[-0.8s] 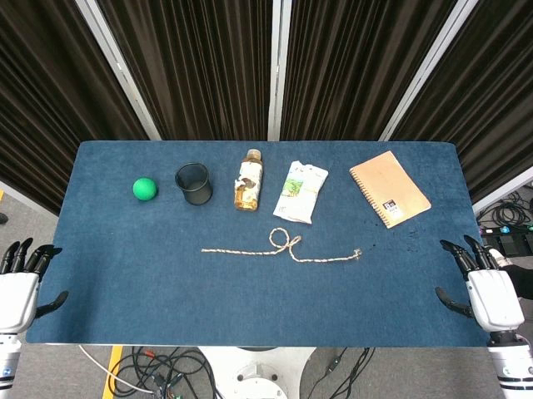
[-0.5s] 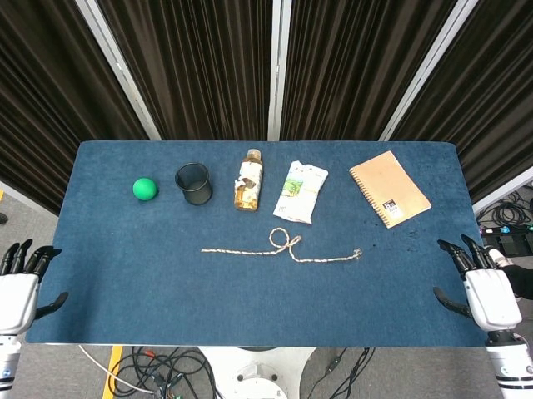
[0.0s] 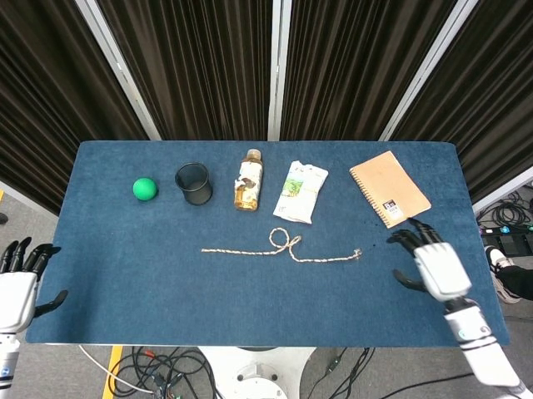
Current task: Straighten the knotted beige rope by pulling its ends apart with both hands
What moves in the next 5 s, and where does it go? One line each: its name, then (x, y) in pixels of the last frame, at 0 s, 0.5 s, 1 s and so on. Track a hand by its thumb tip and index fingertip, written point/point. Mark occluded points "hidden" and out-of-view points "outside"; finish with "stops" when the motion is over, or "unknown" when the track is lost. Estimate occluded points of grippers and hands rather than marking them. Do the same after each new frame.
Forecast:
left robot hand: (67, 291)/(60, 248) (67, 290)/(62, 247) (68, 290)/(62, 247) (69, 290)/(64, 246) (85, 283)/(85, 239) (170, 269)/(182, 237) (208, 256)/(219, 234) (211, 254)/(219, 238) (210, 253)/(217, 243) (202, 249)/(210, 239) (140, 243)/(143, 233)
right robot hand: (394, 271)/(387, 240) (350, 265)/(341, 248) (345, 263)/(338, 250) (341, 261)/(336, 251) (341, 259)/(336, 251) (340, 253)/(335, 244) (342, 248)/(337, 239) (341, 248)/(336, 239) (341, 248)/(336, 239) (352, 244)/(347, 236) (403, 242)/(399, 233)

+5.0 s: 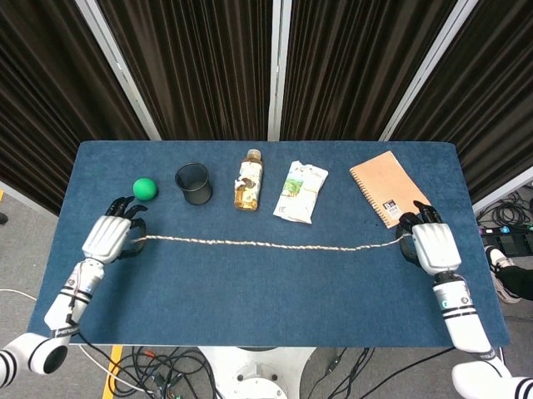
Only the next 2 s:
beige rope: (273, 245) (270, 252) (268, 257) stops
left robot hand: (140, 243)/(143, 233) (141, 250)/(145, 240) (140, 255)/(145, 240) (119, 255)/(123, 223) (60, 266)/(53, 229)
right robot hand: (403, 242)/(399, 233) (395, 249)/(391, 240) (390, 255)/(386, 239) (406, 258)/(405, 215) (448, 271)/(455, 224)

